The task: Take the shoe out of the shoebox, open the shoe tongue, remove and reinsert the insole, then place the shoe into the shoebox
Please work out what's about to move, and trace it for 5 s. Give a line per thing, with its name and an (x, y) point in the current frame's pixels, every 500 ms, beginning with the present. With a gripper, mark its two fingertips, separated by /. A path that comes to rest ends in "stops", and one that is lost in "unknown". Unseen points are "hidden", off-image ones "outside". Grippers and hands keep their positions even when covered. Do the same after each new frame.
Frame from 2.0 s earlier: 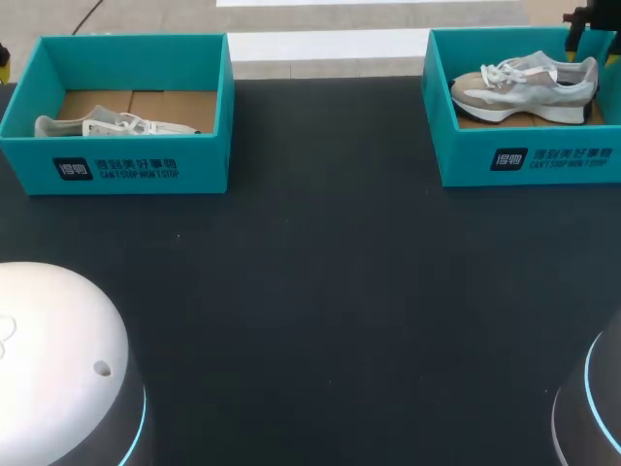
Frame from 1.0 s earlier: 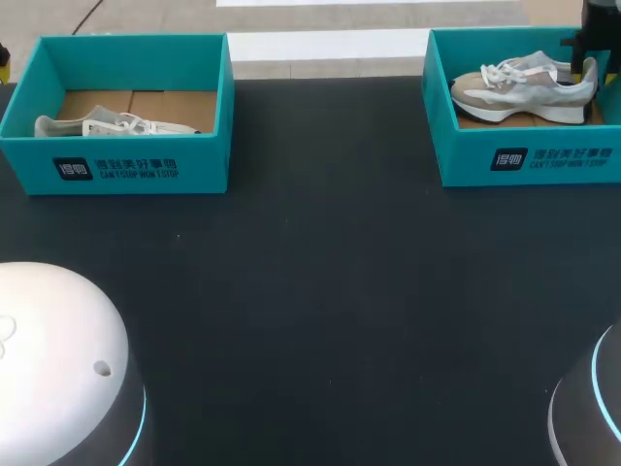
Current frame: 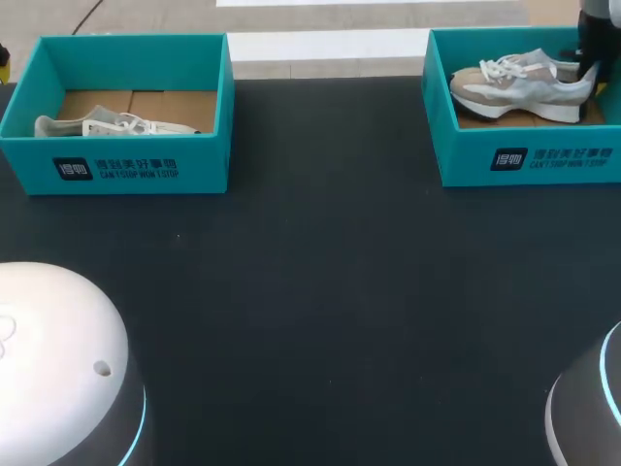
beige and white sneaker: (524, 87) (537, 71) (527, 50) (516, 29) (501, 17) (466, 43) (431, 69) (401, 96) (384, 119) (385, 126) (383, 162)
robot's right gripper: (586, 96)/(592, 96) (601, 76)/(608, 75) (609, 31)/(617, 30) (616, 5)/outside (584, 18)/(592, 17) (555, 50)/(564, 49) (528, 73)/(537, 72) (499, 114)/(508, 114) (490, 129)/(499, 129) (490, 130)/(500, 129) (484, 173)/(494, 172)

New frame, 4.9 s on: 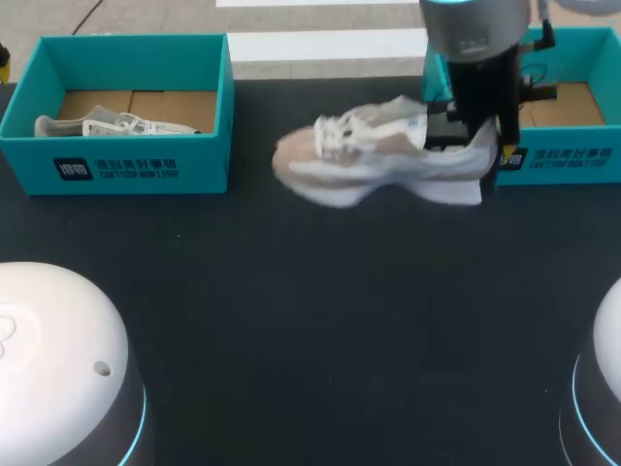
beige and white sneaker: (386, 154) (369, 194) (352, 234) (338, 271) (335, 283) stops
robot's right gripper: (491, 162)/(501, 161) (466, 210)/(475, 209) (441, 253)/(450, 252) (429, 277)/(437, 277) (424, 285)/(432, 284) (414, 285)/(441, 284) (392, 253)/(445, 242) (407, 231)/(455, 197) (430, 236)/(455, 186) (447, 260)/(453, 208) (475, 269)/(472, 221)

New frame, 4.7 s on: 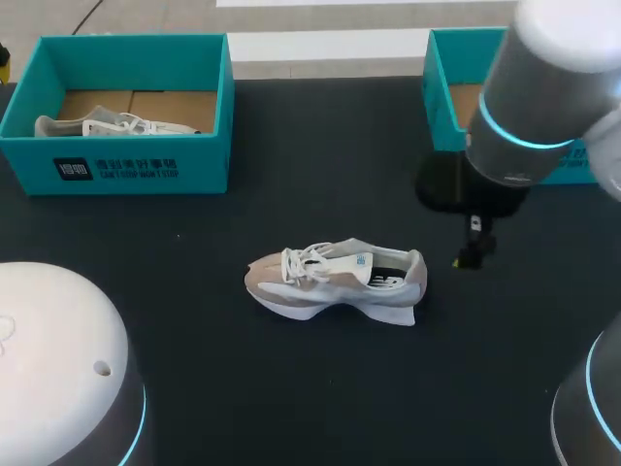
robot's right gripper: (462, 267)/(460, 215) (474, 271)/(469, 222) (474, 277)/(464, 226) (472, 277)/(467, 227) (475, 298)/(475, 251) (473, 304)/(481, 257) (467, 310)/(470, 265) (446, 307)/(449, 264) (422, 314)/(427, 273) (403, 314)/(409, 274) (387, 314)/(392, 274)

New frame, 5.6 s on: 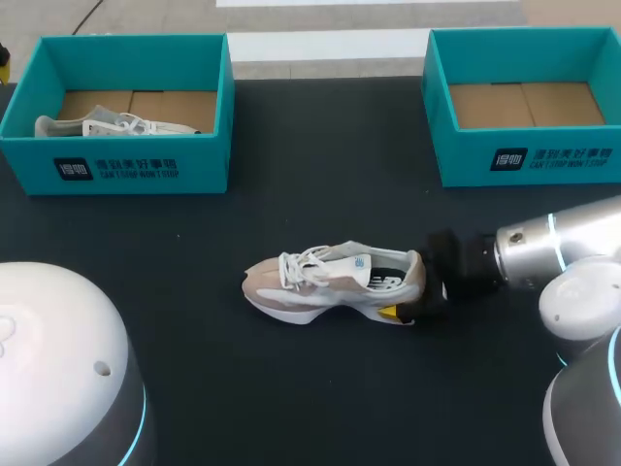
robot's left gripper: (3, 84)/outside (3, 84)/outside (3, 84)/outside (3, 84)/outside (16, 84)/outside (82, 88)/(27, 107) (87, 81)/(50, 113) (107, 70)/(98, 111) (98, 71)/(120, 108) (92, 79)/(137, 103) (134, 124)/(192, 130)

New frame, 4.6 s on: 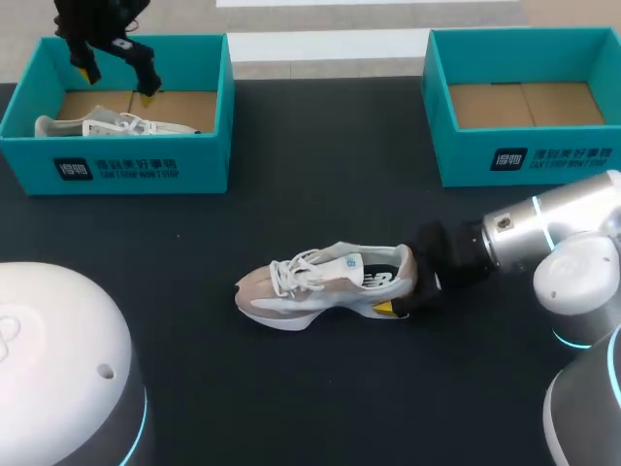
robot's left gripper: (99, 86)/(148, 106) (148, 130)/(206, 135) (207, 161)/(265, 164) (262, 185)/(319, 190) (292, 201)/(348, 206) (296, 201)/(351, 206) (322, 237)/(376, 243) (326, 253)/(377, 260) (315, 263)/(365, 270) (307, 270)/(356, 278) (296, 268)/(337, 275)

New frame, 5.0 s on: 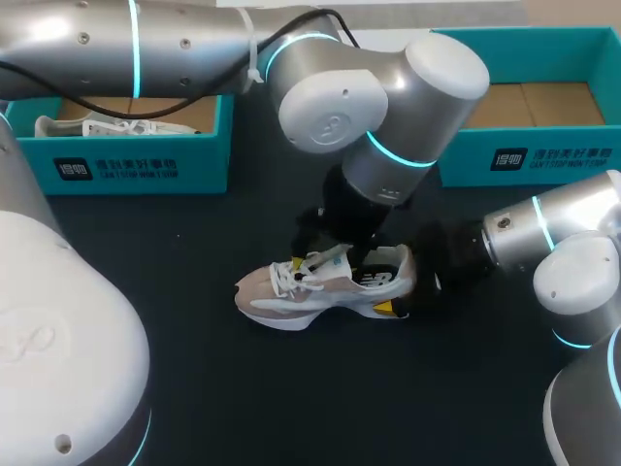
robot's left gripper: (296, 268)/(337, 275) (307, 263)/(312, 264) (279, 260)/(282, 260) (255, 274)/(257, 275) (236, 283)/(242, 283) (209, 286)/(246, 288) (211, 265)/(263, 273) (234, 211)/(286, 232) (281, 173)/(322, 207) (327, 200)/(337, 223) (341, 225)/(341, 226)

